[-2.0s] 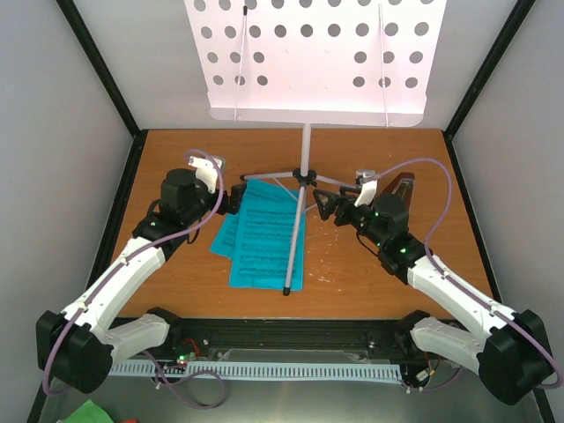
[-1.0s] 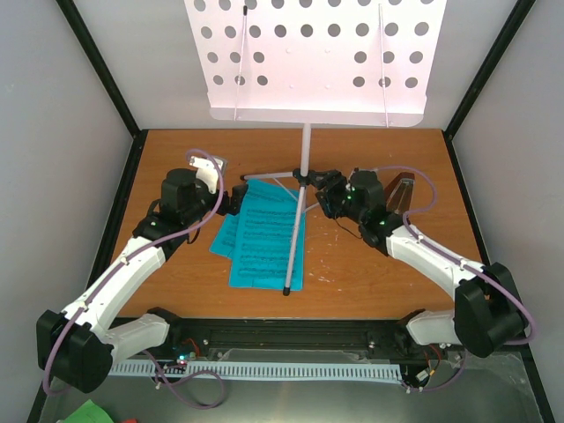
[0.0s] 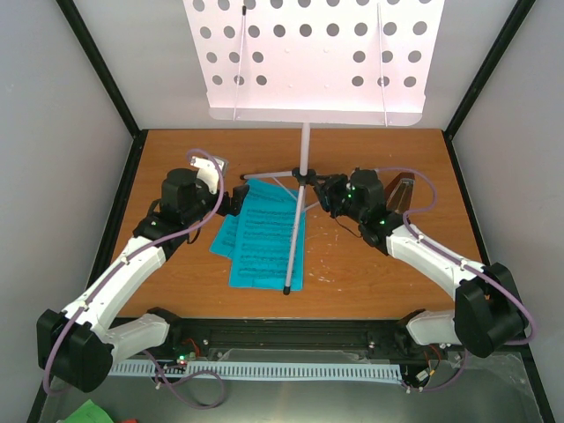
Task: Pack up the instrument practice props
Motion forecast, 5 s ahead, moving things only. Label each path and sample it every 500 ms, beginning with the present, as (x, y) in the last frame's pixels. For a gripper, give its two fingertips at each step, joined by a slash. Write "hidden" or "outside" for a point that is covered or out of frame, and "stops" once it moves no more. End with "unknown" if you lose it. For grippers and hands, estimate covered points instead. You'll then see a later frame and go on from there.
robot's right gripper: (312, 178)/(314, 186) (313, 181)/(314, 183) (317, 184)/(318, 185) (314, 184)/(316, 183) (318, 181)/(319, 179) (315, 184)/(343, 168) (311, 165)/(323, 178) (312, 170)/(316, 182) (311, 175)/(312, 179) stops

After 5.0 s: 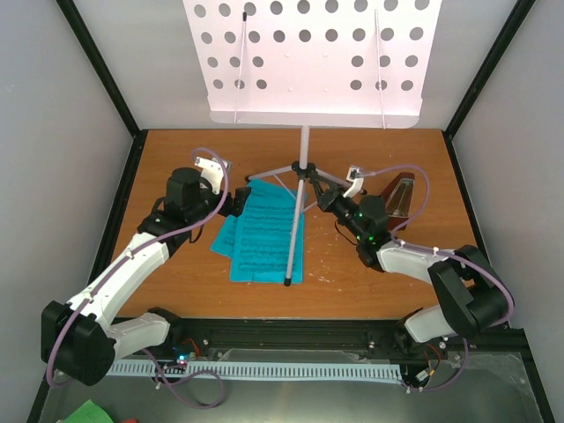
white perforated music stand: (308, 111) (306, 113) (305, 114) (305, 114) (305, 113) (307, 114) (318, 120) (333, 126) (346, 122) (346, 122) (337, 131)
blue music sheet: (269, 233) (269, 233) (269, 234) (269, 234) (269, 233) (270, 237) (273, 253) stops
blue music sheet: (256, 227) (256, 227) (256, 227) (256, 227) (256, 227) (258, 231) (264, 248) stops
robot's left gripper: (220, 177)/(250, 189) (220, 177)/(250, 190) (257, 198)/(276, 208) (288, 222)/(299, 230) (294, 221)/(302, 226) (296, 223)/(298, 224) (298, 218)/(300, 220) (304, 219)/(306, 222) (314, 206)/(316, 210) (326, 223)/(327, 226) (329, 238)/(331, 239)
robot's right gripper: (312, 178)/(313, 178) (306, 186)/(320, 176) (318, 162)/(335, 149) (299, 133)/(306, 119) (295, 124)/(298, 115) (295, 123)/(297, 117) (303, 133)/(306, 127) (308, 149)/(312, 142) (316, 144)/(321, 137) (327, 142)/(333, 138) (324, 156)/(330, 156)

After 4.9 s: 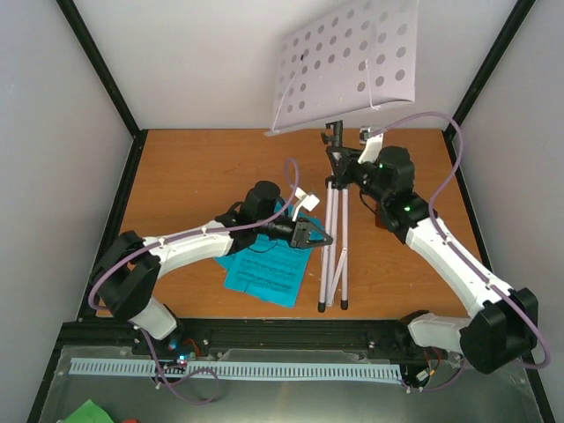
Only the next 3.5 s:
white perforated music stand: (339, 126) (329, 152) (322, 174) (320, 181) (319, 187) stops
blue music sheet: (273, 255) (273, 255) (273, 255) (271, 251) (268, 247) stops
robot's left gripper: (329, 236)/(331, 237) (324, 246)/(326, 246) (317, 254)/(320, 254) (318, 255)/(320, 255) (312, 251)/(315, 250) (302, 231)/(318, 232) (278, 174)/(301, 183) (130, 198)/(156, 183)
robot's right gripper: (327, 150)/(333, 150) (318, 171)/(323, 172) (313, 188)/(318, 190) (314, 193)/(319, 194) (312, 200)/(319, 201) (304, 202)/(320, 201) (346, 158)/(378, 152) (426, 195)/(460, 209)

